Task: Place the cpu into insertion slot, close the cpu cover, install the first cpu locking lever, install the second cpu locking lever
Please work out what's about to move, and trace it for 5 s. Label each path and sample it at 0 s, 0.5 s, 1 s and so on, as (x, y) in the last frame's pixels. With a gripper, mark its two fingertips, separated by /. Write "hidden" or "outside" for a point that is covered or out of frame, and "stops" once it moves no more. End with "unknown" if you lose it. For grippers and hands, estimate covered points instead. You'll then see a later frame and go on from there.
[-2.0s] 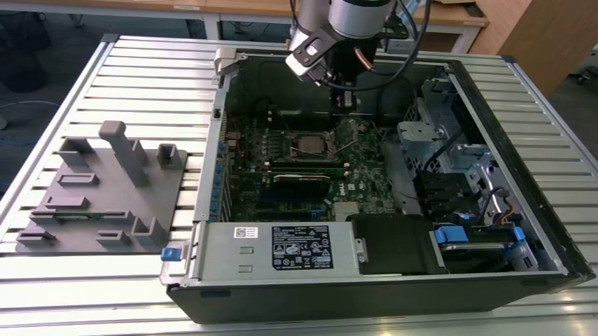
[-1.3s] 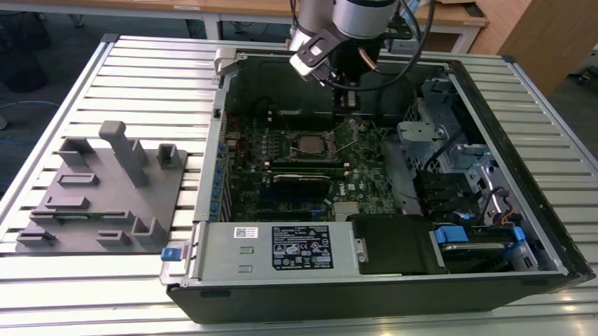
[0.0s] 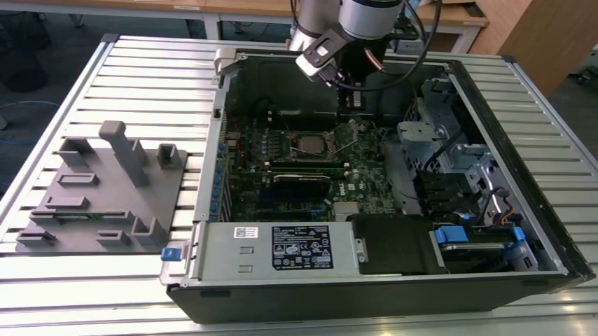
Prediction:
gripper: (341, 122)/(341, 122) (347, 122)/(347, 122) (353, 122)/(353, 122) (358, 122)/(358, 122) (363, 122)/(363, 122) (367, 123)/(367, 123) (366, 126)/(366, 126) (366, 129)/(366, 129) (366, 130)/(365, 130) (363, 130)/(363, 130) (358, 130)/(358, 130)

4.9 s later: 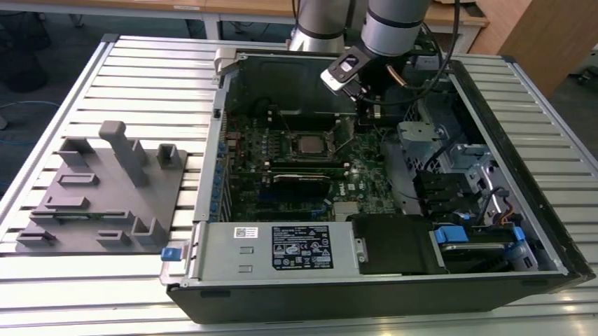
metal CPU locking lever: (343, 144) (340, 143) (337, 142) (334, 142) (330, 141) stops
gripper: (359, 130)/(359, 130) (353, 130)/(353, 130) (348, 131)/(348, 130) (343, 131)/(343, 131) (336, 131)/(336, 131) (332, 131)/(332, 131) (331, 131)/(331, 131) (328, 131)/(328, 131) (326, 132)/(326, 131) (325, 132)/(325, 132) (322, 134)/(322, 134)

